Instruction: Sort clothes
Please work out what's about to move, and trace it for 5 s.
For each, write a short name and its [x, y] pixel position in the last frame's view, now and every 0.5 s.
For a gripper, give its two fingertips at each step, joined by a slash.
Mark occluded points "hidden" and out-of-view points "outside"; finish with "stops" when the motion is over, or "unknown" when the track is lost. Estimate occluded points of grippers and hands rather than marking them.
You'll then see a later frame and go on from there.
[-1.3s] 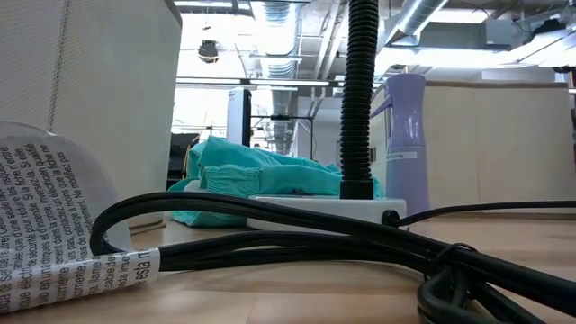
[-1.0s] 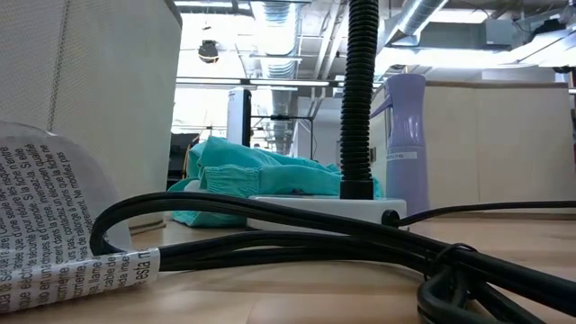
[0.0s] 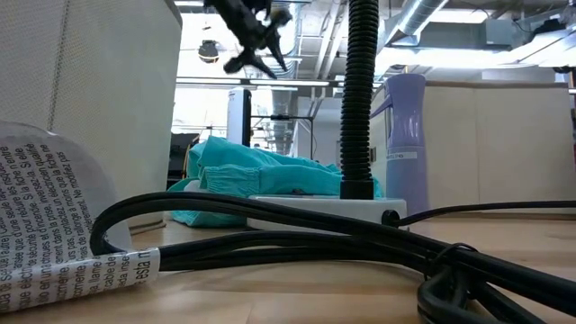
black robot gripper: [276, 79]/[286, 71] [271, 88]/[280, 79] [266, 94]/[275, 84] [256, 104]/[268, 94] [248, 123]/[261, 113] [248, 138]/[261, 127] [244, 152]/[258, 142] [239, 162]/[254, 154] [241, 175]/[252, 171] [240, 182]/[247, 180] [237, 159]/[242, 158]

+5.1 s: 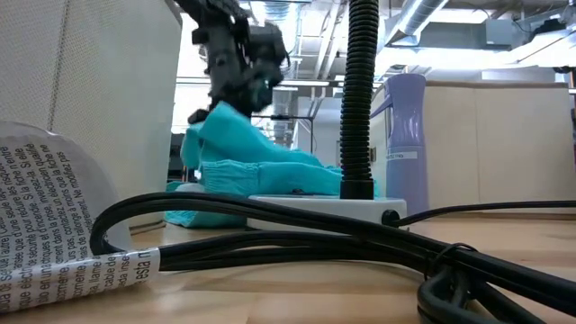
teal garment: [265, 171] [279, 134] [292, 97] [312, 52] [355, 39] [387, 48] [403, 59] [408, 86] hidden hidden hidden
black robot gripper: [238, 141]/[242, 140] outside outside outside outside outside outside outside [314, 22]/[315, 0] [287, 44]/[295, 25] [248, 83]/[265, 68]

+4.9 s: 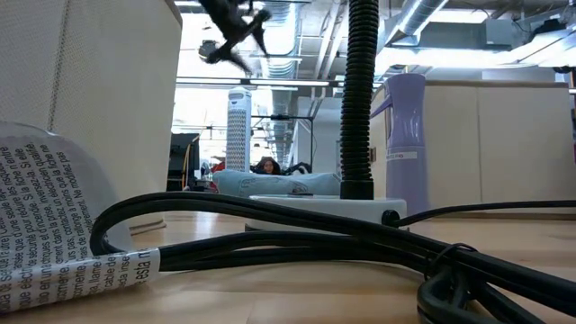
black robot gripper: [252, 74]/[268, 58] [234, 118]/[254, 108] [236, 117]/[255, 106] [234, 121]/[253, 109] [229, 128]/[247, 117] [219, 136]/[237, 125] [219, 146]/[237, 135] [219, 156]/[238, 145] [221, 161]/[239, 149] [223, 156]/[237, 144] [216, 169]/[233, 159]

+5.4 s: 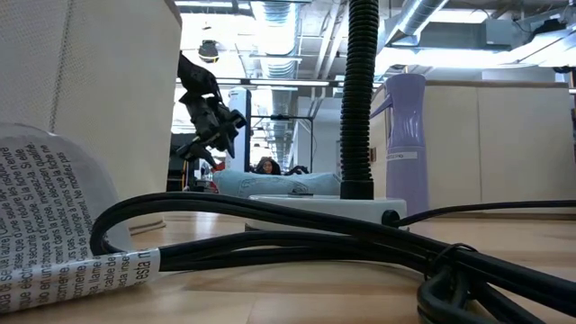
black robot gripper: [218, 169]/[234, 158] [217, 165]/[230, 156] [219, 166]/[230, 156] [221, 154]/[229, 144] [220, 138]/[229, 132] [215, 159]/[226, 152] [212, 178]/[224, 170] [215, 174]/[229, 166] [217, 171]/[235, 162] [214, 175]/[232, 167] [214, 179]/[231, 172]

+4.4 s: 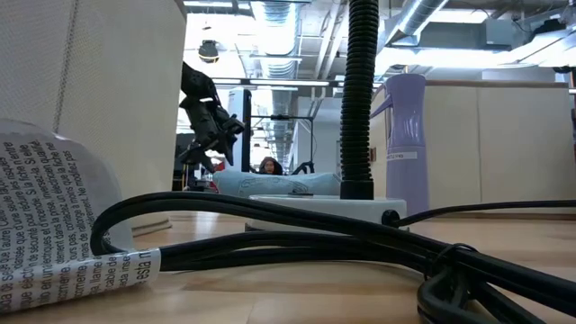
black power cord with label: [307, 247] [307, 247] [308, 247] [313, 247] [316, 247] [316, 247] [319, 247] stops
black robot gripper: [214, 174]/[232, 166] [214, 178]/[231, 171] [214, 184]/[231, 176] [216, 192]/[232, 184] [216, 192]/[231, 184] [215, 181]/[230, 176] [223, 173]/[242, 169] [230, 171]/[252, 167] [223, 170]/[245, 163] [220, 173]/[238, 164] [214, 177]/[234, 171]

